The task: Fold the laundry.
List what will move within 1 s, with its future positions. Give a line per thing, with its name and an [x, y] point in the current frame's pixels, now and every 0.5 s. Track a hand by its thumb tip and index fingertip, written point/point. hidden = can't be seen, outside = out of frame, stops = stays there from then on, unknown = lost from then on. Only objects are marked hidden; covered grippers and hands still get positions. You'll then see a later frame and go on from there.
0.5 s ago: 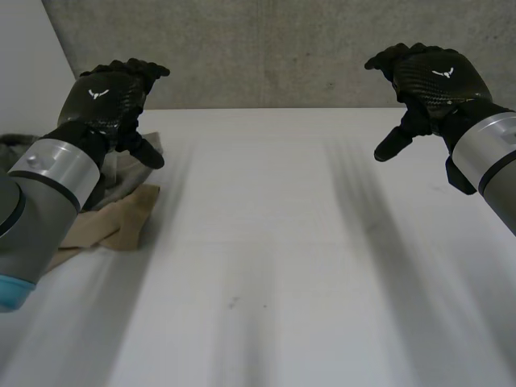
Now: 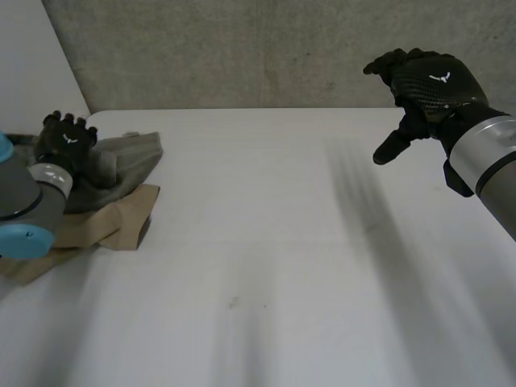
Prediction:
gray towel: [79, 170] [130, 159] [298, 249]
left black-gloved robot hand: [96, 167]/[93, 130] [126, 132]/[132, 89] [260, 208]/[278, 175]
right black-gloved robot hand: [377, 160]/[364, 72] [379, 162]/[367, 75] [384, 148]/[372, 57]

